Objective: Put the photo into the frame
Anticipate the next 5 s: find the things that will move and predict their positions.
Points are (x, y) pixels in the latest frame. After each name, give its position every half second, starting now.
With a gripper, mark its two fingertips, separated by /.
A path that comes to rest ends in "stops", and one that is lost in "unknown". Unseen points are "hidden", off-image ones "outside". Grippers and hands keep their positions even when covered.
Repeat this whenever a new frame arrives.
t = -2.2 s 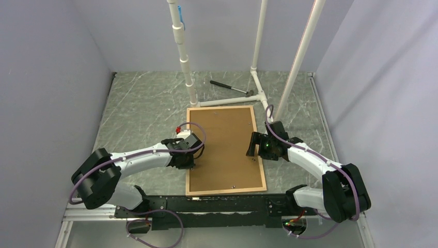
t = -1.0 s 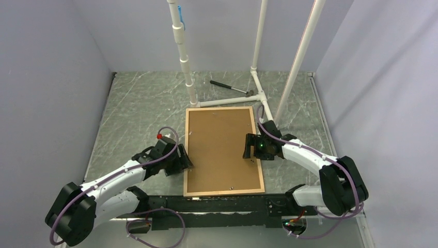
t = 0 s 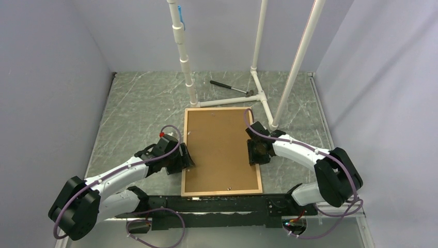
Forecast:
wooden picture frame: (220, 151) (219, 151) (219, 151) (219, 151) (218, 151) (218, 151) (218, 151) (219, 151) (219, 151) (217, 151) (216, 160)
robot's left gripper: (181, 170)/(194, 165) (181, 170)/(194, 165) (181, 169)/(194, 165) (181, 169)/(195, 165) (180, 169)/(194, 164) (180, 168)/(193, 164) (180, 171)/(193, 168) (178, 177)/(192, 173) (176, 174)/(191, 170) (180, 172)/(194, 169) (179, 183)/(193, 181)
robot's right gripper: (251, 164)/(258, 163) (253, 162)/(258, 162) (246, 161)/(260, 160) (254, 160)/(256, 160) (253, 159)/(256, 159) (241, 155)/(256, 157) (238, 158)/(251, 160) (241, 162)/(257, 164) (243, 161)/(259, 165) (240, 162)/(255, 166) (241, 172)/(256, 175)

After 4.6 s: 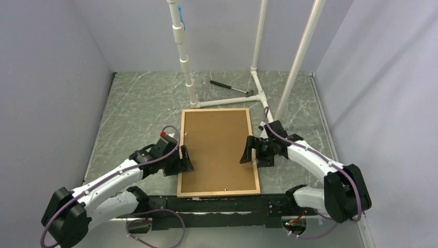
wooden picture frame: (217, 151) (216, 162) stops
robot's left gripper: (180, 172)/(193, 168) (178, 185)/(193, 182) (177, 170)/(196, 166) (176, 145)/(194, 141) (177, 150)/(192, 147) (176, 147)/(190, 144) (180, 145)/(184, 144) (180, 145)/(184, 144) (177, 147)/(190, 144) stops
robot's right gripper: (240, 162)/(255, 166) (241, 174)/(256, 178) (240, 164)/(257, 167) (242, 152)/(259, 156) (241, 151)/(257, 155) (241, 153)/(257, 156) (241, 153)/(257, 156) (241, 153)/(257, 156) (241, 145)/(259, 147) (240, 139)/(257, 140) (241, 136)/(254, 136)

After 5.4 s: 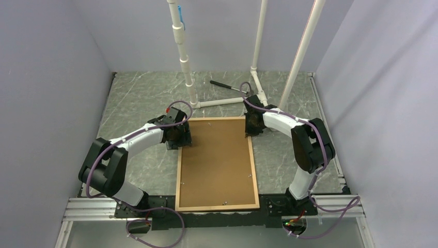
wooden picture frame: (216, 163) (216, 163) (216, 163) (215, 162) (215, 160) (216, 156) stops
robot's left gripper: (178, 148)/(191, 145) (177, 149)/(191, 146) (176, 150)/(189, 147) (177, 151)/(187, 149) (179, 154)/(182, 153) (179, 157)/(181, 156) (181, 161)/(183, 160) (205, 180)/(219, 182) (189, 167)/(202, 164) (176, 166)/(186, 163) (183, 163)/(183, 163)
robot's right gripper: (248, 136)/(249, 136) (248, 135)/(249, 135) (243, 138)/(258, 139) (246, 153)/(259, 154) (250, 156)/(252, 156) (244, 139)/(246, 139) (243, 134)/(245, 134) (230, 127)/(243, 124) (239, 142)/(257, 142) (247, 158)/(264, 161) (246, 171)/(263, 176)

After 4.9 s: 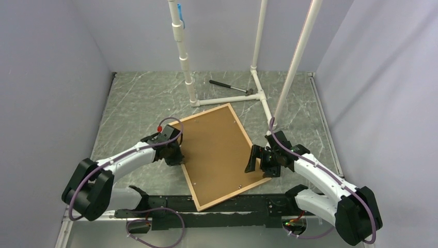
wooden picture frame: (217, 153) (214, 151) (209, 152) (218, 166) (220, 169) (220, 169) (221, 167) (227, 155) (220, 156) (213, 156) (211, 156)
robot's left gripper: (183, 163)/(183, 163) (181, 162)/(181, 162) (180, 167)/(180, 167) (185, 181)/(186, 181) (173, 169)/(193, 163) (177, 130)/(196, 132) (180, 130)/(194, 133) (188, 136)/(188, 136) (173, 152)/(173, 152) (163, 162)/(163, 162) (158, 162)/(174, 155)
robot's right gripper: (246, 171)/(263, 175) (246, 171)/(263, 176) (245, 171)/(262, 176) (241, 166)/(258, 171) (242, 158)/(259, 161) (241, 163)/(257, 166) (242, 163)/(258, 166) (242, 163)/(258, 167) (244, 162)/(260, 165) (249, 153)/(266, 156) (248, 148)/(264, 150)

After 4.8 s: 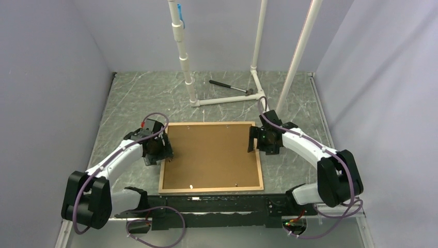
robot's right gripper: (249, 150)/(266, 153) (248, 147)/(262, 148) (254, 144)/(256, 144) (254, 143)/(257, 143) (251, 143)/(260, 143) (255, 144)/(256, 144) (251, 144)/(259, 144) (246, 146)/(261, 146) (247, 149)/(262, 149) (247, 149)/(262, 150) (250, 153)/(267, 154)

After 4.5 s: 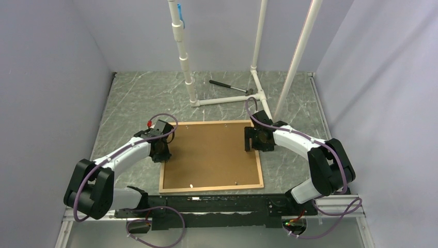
wooden picture frame: (211, 156) (211, 155) (212, 155) (209, 145) (208, 143) (208, 143) (208, 142) (206, 137) (204, 136) (201, 136) (197, 136)
robot's left gripper: (162, 160)/(166, 159) (159, 161)/(177, 154) (165, 159)/(181, 152) (161, 141)/(179, 134) (161, 141)/(180, 138) (178, 147)/(196, 153) (194, 147)/(211, 160) (211, 155)/(221, 173) (205, 154)/(212, 169) (205, 154)/(207, 160) (202, 149)/(205, 155)
robot's right gripper: (247, 150)/(262, 150) (250, 154)/(267, 156) (244, 157)/(260, 160) (239, 147)/(256, 150) (248, 157)/(266, 159) (252, 169)/(261, 169) (255, 169)/(255, 169) (254, 159)/(255, 159) (254, 155)/(254, 155) (251, 153)/(254, 154) (245, 132)/(263, 130)

